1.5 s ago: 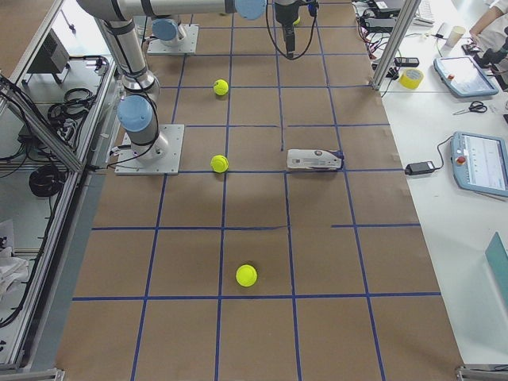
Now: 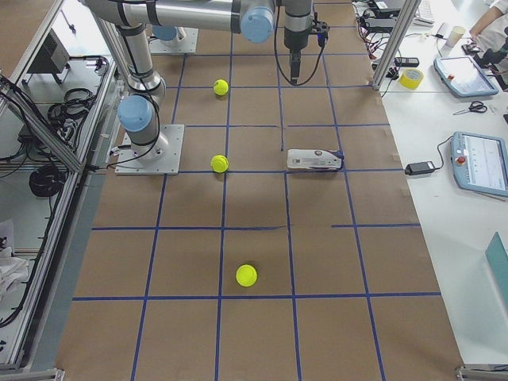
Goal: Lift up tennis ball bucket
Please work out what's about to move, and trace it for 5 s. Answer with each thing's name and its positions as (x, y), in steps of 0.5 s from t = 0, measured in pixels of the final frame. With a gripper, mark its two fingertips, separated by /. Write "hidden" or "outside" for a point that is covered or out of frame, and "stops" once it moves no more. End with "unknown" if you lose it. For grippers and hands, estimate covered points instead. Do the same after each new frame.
white and blue tennis ball can: (315, 160) (315, 160) (315, 160) (315, 160) (315, 160) (315, 160) (315, 160) (315, 160) (315, 159) (316, 156) (311, 139)
robot's right gripper: (294, 66)/(294, 83) (315, 114)/(314, 131) (324, 146)/(323, 163) (325, 149)/(323, 166) (320, 151)/(320, 169) (317, 154)/(318, 172) (316, 155)/(317, 172) (316, 155)/(317, 173) (316, 156)/(316, 172) (317, 154)/(317, 168) (319, 125)/(323, 139)

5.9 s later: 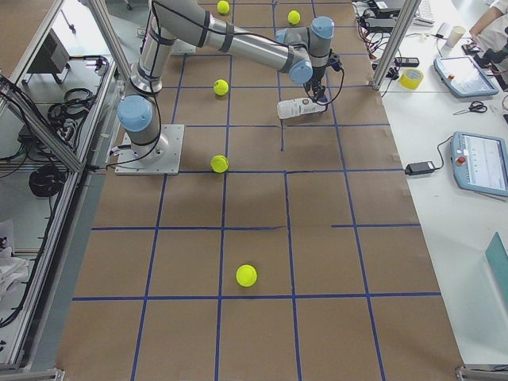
white and blue tennis ball can: (302, 107) (300, 103) (297, 99) (294, 96) (294, 96) (295, 95) (296, 93) (294, 84) (287, 71) (282, 66) (281, 65)
robot's right gripper: (307, 92)/(314, 102) (301, 91)/(309, 105) (296, 91)/(304, 106) (292, 88)/(301, 102) (292, 89)/(300, 103) (292, 91)/(299, 104) (293, 92)/(299, 101) (294, 80)/(300, 86) (286, 67)/(294, 70) (279, 64)/(288, 63) (277, 65)/(284, 64)

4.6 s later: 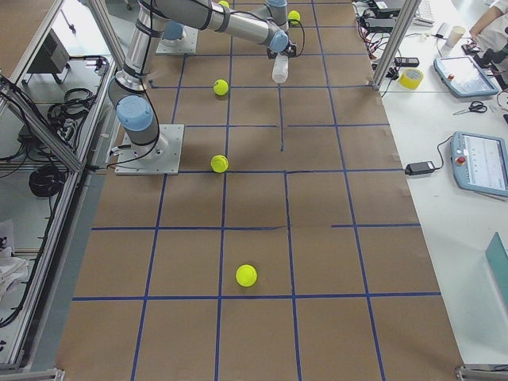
robot's left gripper: outside outside outside outside outside outside (284, 3)/(288, 7) (286, 19)/(290, 20) (283, 35)/(287, 35) (281, 46)/(285, 46) (280, 49)/(283, 50)
robot's right gripper: (278, 64)/(286, 63) (277, 66)/(284, 65) (273, 65)/(289, 63) (273, 63)/(291, 60) (276, 52)/(294, 49) (282, 49)/(301, 51) (282, 41)/(300, 48) (277, 37)/(288, 50) (271, 39)/(275, 54) (270, 42)/(273, 57) (270, 42)/(273, 57)

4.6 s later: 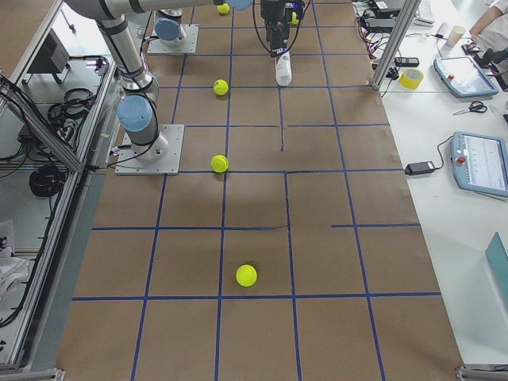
white and blue tennis ball can: (283, 66) (283, 66) (284, 66) (286, 64) (291, 54) (296, 44) (300, 37) (302, 38) (302, 42) stops
robot's left gripper: (281, 47)/(284, 48) (280, 49)/(283, 50) (281, 52)/(283, 52) (283, 52)/(283, 52) (293, 42)/(293, 42) (299, 29)/(299, 29) (303, 22)/(303, 22) (303, 29)/(303, 29) (302, 34)/(302, 35) (303, 23)/(306, 32) (303, 8)/(307, 18)

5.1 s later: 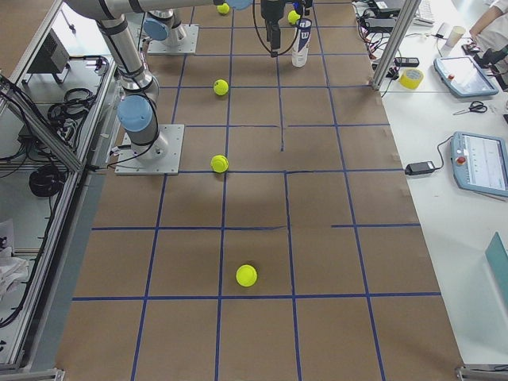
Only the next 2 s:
robot's left gripper: (303, 6)/(307, 16) outside outside outside outside
robot's right gripper: (270, 42)/(274, 57) (271, 41)/(275, 56) (271, 33)/(274, 47) (289, 31)/(292, 47) (290, 33)/(293, 49)

